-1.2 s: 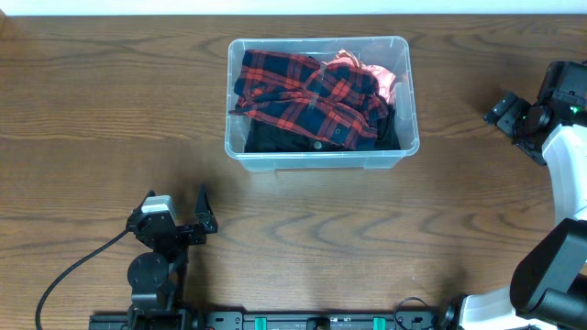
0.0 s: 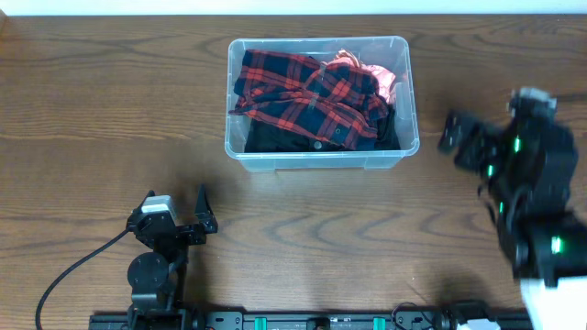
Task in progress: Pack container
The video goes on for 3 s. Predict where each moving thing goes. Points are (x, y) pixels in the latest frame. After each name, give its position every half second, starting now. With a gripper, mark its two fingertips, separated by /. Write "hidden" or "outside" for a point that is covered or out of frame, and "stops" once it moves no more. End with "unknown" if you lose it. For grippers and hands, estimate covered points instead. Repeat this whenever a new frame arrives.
robot's right gripper: (453, 118)/(503, 136) (435, 170)/(487, 166) (413, 189)/(461, 180) stops

